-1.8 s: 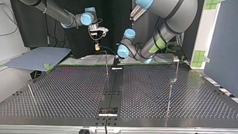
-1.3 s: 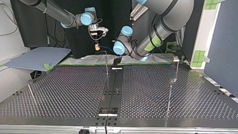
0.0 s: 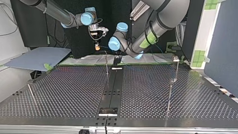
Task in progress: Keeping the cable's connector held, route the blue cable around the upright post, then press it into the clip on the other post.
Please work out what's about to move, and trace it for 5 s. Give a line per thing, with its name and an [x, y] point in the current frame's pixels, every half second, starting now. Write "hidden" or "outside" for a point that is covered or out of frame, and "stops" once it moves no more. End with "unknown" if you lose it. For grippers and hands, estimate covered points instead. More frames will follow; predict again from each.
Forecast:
robot's right gripper: [98, 47] [98, 47] [98, 47] [98, 47] [98, 47] [98, 47] [96, 48] [94, 51] [91, 51] [89, 53] [87, 54]

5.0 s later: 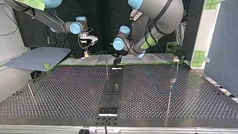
blue cable: [146, 70] [145, 70] [143, 69] [143, 69] [142, 70] [141, 70] [141, 71] [141, 72] [141, 71] [141, 70] [141, 69]
robot's left gripper: [114, 58] [113, 58] [111, 60] [112, 61] [113, 62] [112, 66] [114, 67] [114, 67] [115, 66] [111, 62] [109, 60]
robot's right gripper: [87, 54] [84, 55] [81, 56] [80, 56] [81, 57] [79, 58] stops

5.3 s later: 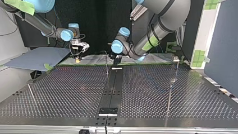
robot's left gripper: [110, 59] [110, 57] [110, 57] [109, 57] [116, 54] [123, 49] [128, 45] [133, 40] [137, 34] stops

